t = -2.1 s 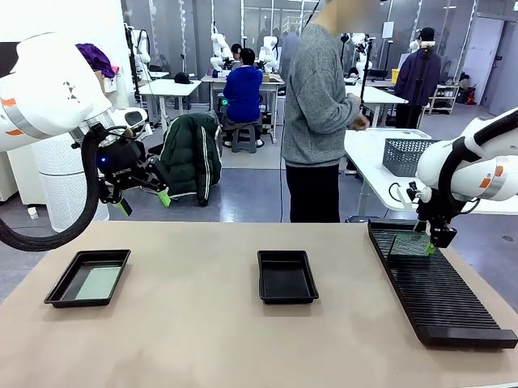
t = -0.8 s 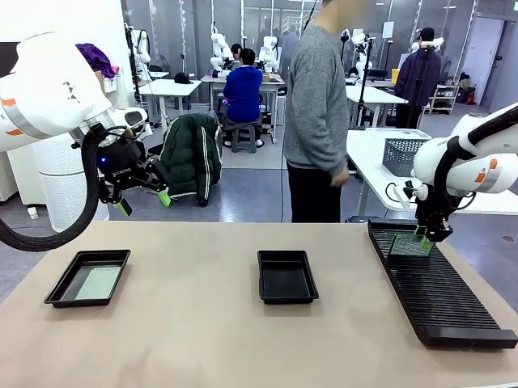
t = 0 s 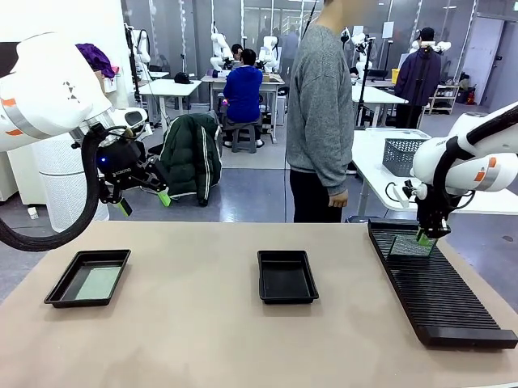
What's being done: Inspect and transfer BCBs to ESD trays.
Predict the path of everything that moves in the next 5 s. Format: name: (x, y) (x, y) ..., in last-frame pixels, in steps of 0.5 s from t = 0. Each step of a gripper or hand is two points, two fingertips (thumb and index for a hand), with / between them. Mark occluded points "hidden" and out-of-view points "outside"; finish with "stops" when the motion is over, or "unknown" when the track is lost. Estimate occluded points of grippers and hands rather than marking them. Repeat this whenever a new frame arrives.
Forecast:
green circuit board: (412, 246) (412, 246) (414, 247) (414, 245) (422, 230) (442, 217) (454, 210) (453, 210) (453, 211) (450, 216) (402, 211)
human hand: (346, 202)/(342, 206) (343, 208)/(339, 213) (343, 206)/(339, 211) (345, 205)/(341, 209) (350, 202)/(346, 207) (348, 192)/(344, 196) (341, 189)/(337, 194) stops
robot's right gripper: (420, 239)/(422, 243) (420, 240)/(421, 241) (421, 240)/(421, 240) (421, 238)/(422, 238) (430, 223)/(430, 223) (450, 209)/(450, 209) (463, 201)/(463, 202) (462, 202)/(462, 202) (462, 202)/(463, 202) (459, 206)/(459, 206) (414, 203)/(414, 203)

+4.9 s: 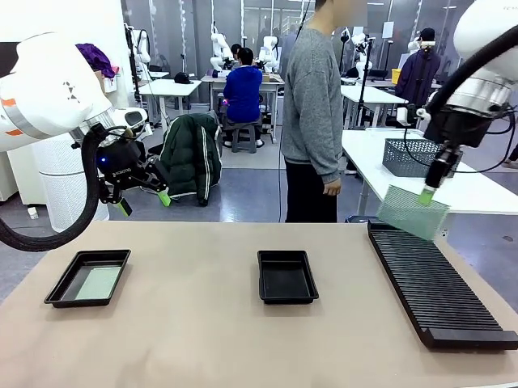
green circuit board: (413, 213) (359, 203) (323, 196) (317, 201) (311, 206) (303, 213) (291, 230) (287, 245) (284, 256) (283, 264) (280, 268)
human hand: (340, 190)/(336, 195) (338, 192)/(333, 196) (338, 192)/(334, 197) (337, 198)/(333, 203) (337, 203)/(331, 208) (336, 207)/(330, 212) (335, 206)/(330, 211) (335, 205)/(330, 210) (335, 205)/(330, 210) (337, 203)/(332, 208) (340, 201)/(335, 206)
robot's right gripper: (424, 204)/(424, 204) (371, 194)/(370, 194) (330, 190)/(330, 189) (321, 196)/(320, 196) (321, 196)/(321, 196) (310, 207)/(310, 207) (298, 225)/(297, 225) (295, 241)/(294, 240) (292, 251)/(292, 251) (290, 260)/(290, 260) (287, 264)/(287, 264)

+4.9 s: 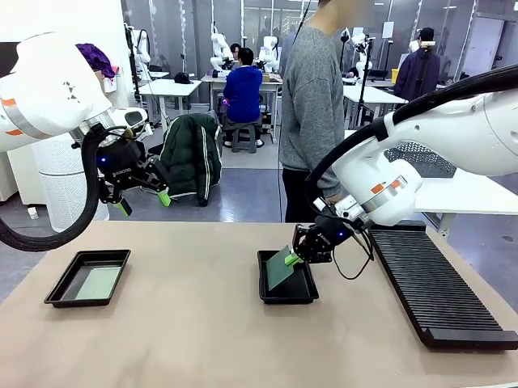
green circuit board: (280, 268) (281, 271) (281, 274) (284, 279) stops
robot's right gripper: (287, 264)/(287, 263) (287, 267)/(287, 266) (292, 273)/(282, 264) (303, 275)/(280, 257) (308, 265)/(281, 248) (319, 251)/(289, 237) (327, 244)/(295, 231) stops

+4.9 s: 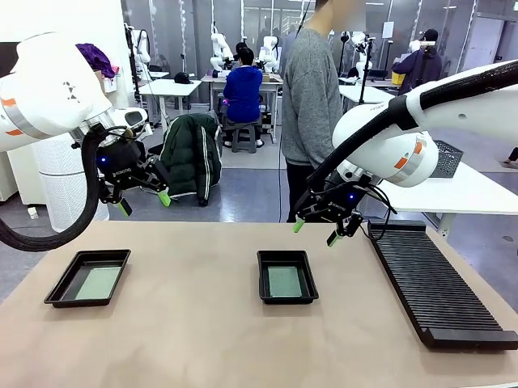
robot's left gripper: (166, 204)/(131, 213) (166, 204)/(131, 213) (179, 201)/(143, 209) (223, 206)/(186, 209) (253, 222)/(216, 223) (275, 230)/(238, 231) (284, 241)/(248, 242) (281, 254)/(246, 254) (277, 261)/(243, 260) (277, 271)/(244, 269) (275, 273)/(249, 272)
robot's right gripper: (327, 244)/(296, 230) (327, 244)/(296, 230) (346, 238)/(316, 222) (371, 243)/(343, 224) (377, 246)/(350, 226) stops

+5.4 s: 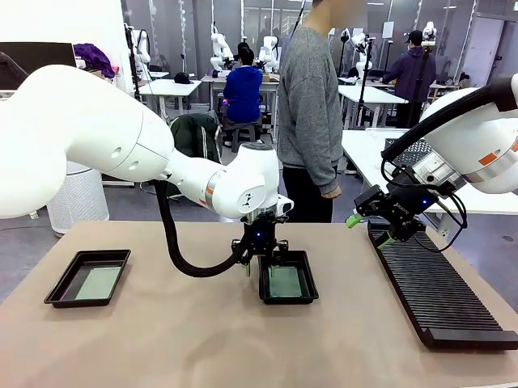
green circuit board: (285, 282) (285, 282) (285, 282) (283, 282) (282, 281) (280, 281) (273, 280) (259, 281) (237, 281) (215, 279) (193, 280)
black plastic tray: (287, 277) (287, 277) (287, 277) (285, 277) (284, 277) (283, 277) (275, 275) (260, 276) (238, 276) (215, 274) (190, 275)
human hand: (341, 192)/(334, 197) (335, 198)/(329, 203) (335, 202)/(329, 207) (337, 202)/(330, 207) (338, 201)/(330, 208) (336, 201)/(329, 208) (340, 201)/(336, 208) (341, 201)/(337, 207) (343, 200)/(338, 207) (343, 198)/(337, 205) (346, 193)/(337, 201)
robot's left gripper: (272, 274)/(251, 274) (268, 275)/(254, 275) (264, 273)/(258, 273) (262, 272)/(261, 272) (263, 269)/(262, 269) (263, 269)/(262, 269) (253, 271)/(252, 271) (238, 273)/(237, 273) (217, 272)/(216, 273) (195, 267)/(194, 267) (168, 268)/(167, 268)

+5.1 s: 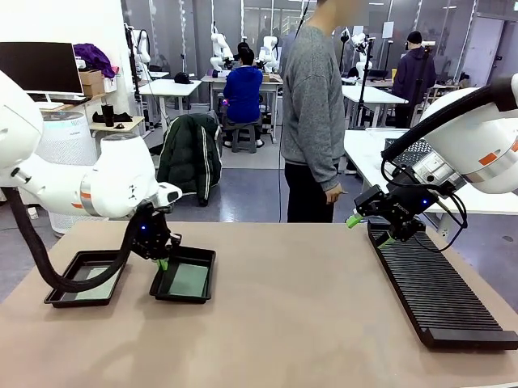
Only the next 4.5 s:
green circuit board: (189, 280) (173, 280) (167, 281) stops
black plastic tray: (185, 275) (168, 274) (162, 276) stops
human hand: (346, 192)/(337, 200) (346, 188)/(342, 196) (344, 186)/(340, 192) (339, 187)/(335, 193) (339, 186)/(335, 192) (342, 185)/(338, 192) (343, 185)/(338, 191) (342, 184)/(338, 190) (341, 186)/(336, 190) (342, 189)/(337, 194)
robot's left gripper: (163, 268)/(162, 268) (147, 267)/(146, 267) (141, 270)/(140, 270) (139, 272)/(135, 272) (147, 270)/(126, 272) (153, 261)/(126, 263) (156, 241)/(123, 242) (153, 225)/(118, 225) stops

